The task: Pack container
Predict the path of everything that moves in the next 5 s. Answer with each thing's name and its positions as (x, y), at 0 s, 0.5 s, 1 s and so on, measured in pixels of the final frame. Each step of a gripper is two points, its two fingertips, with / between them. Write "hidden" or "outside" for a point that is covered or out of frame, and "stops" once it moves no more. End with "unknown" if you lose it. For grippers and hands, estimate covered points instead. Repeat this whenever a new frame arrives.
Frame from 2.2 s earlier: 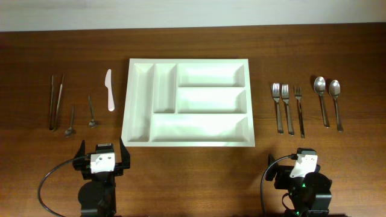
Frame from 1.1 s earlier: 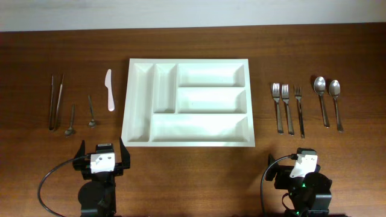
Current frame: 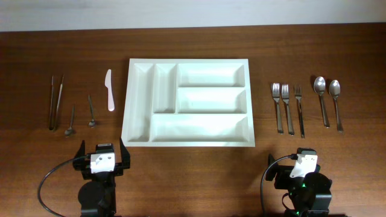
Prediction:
robot's right gripper: (270, 155)/(299, 157) (273, 155)/(302, 157) (276, 155)/(306, 158) (276, 154)/(306, 157) (274, 144)/(304, 145) (278, 134)/(311, 133) (282, 112)/(315, 112) (280, 114)/(313, 116) (274, 99)/(303, 99) (268, 102)/(296, 98) (266, 106)/(293, 105)

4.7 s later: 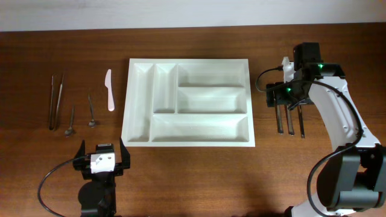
robot's right gripper: (268, 101)/(296, 99) (264, 110)/(291, 109) (262, 113)/(288, 113) (262, 110)/(288, 110) (262, 110)/(288, 109) (260, 113)/(286, 112) (260, 112)/(285, 111) (259, 112)/(284, 112) (259, 112)/(283, 112) (263, 111)/(279, 111) (266, 111)/(279, 110)

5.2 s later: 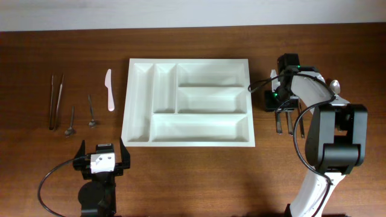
large silver fork: (277, 108) (276, 108) (274, 108) (273, 107) (274, 104) (280, 79) (268, 77) (250, 83) (236, 90) (228, 90) (225, 88)
robot's right gripper: (267, 110)/(278, 110) (269, 110)/(276, 110) (271, 110)/(274, 110) (272, 110)/(273, 110) (273, 109)/(273, 109) (280, 91)/(281, 91) (272, 75)/(273, 75) (247, 84)/(247, 84) (230, 94)/(230, 94) (227, 93)/(228, 92) (225, 87)/(225, 87)

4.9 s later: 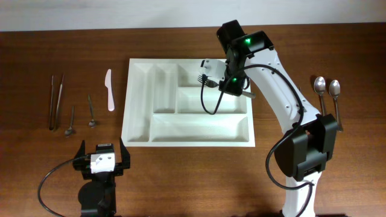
large silver fork: (226, 87) (221, 88) (219, 94) (216, 100) (213, 104) stops
robot's right gripper: (226, 89)/(226, 89) (222, 90)/(222, 90) (219, 94)/(219, 94) (213, 100)/(213, 99) (214, 107)/(214, 105) (212, 106)/(212, 95) (237, 74)/(255, 52) (279, 77)/(306, 69) (275, 87)/(300, 82) (270, 92)/(296, 92) (271, 99)/(297, 99)

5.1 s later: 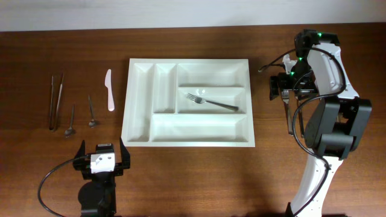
robot's right gripper: (271, 99)/(297, 99) (270, 105)/(296, 106) (270, 105)/(296, 105) (270, 104)/(295, 104) (270, 102)/(295, 102) (271, 105)/(296, 105) (274, 107)/(299, 106) (274, 107)/(294, 106) (275, 108)/(293, 107) (279, 108)/(289, 107) (281, 108)/(287, 107)

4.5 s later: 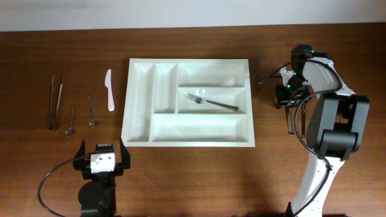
large silver fork: (288, 109) (287, 110) (286, 110) (286, 110) (287, 111) (273, 106) (250, 96) (233, 90) (232, 93) (235, 95) (234, 95)
robot's right gripper: (279, 108)/(289, 107) (281, 108)/(287, 107) (282, 108)/(286, 108) (284, 109)/(286, 109) (285, 109)/(285, 109) (288, 97)/(289, 97) (259, 77)/(259, 77) (224, 87)/(224, 86) (226, 86)/(230, 79) (235, 95)/(244, 80) (233, 102)/(242, 88)

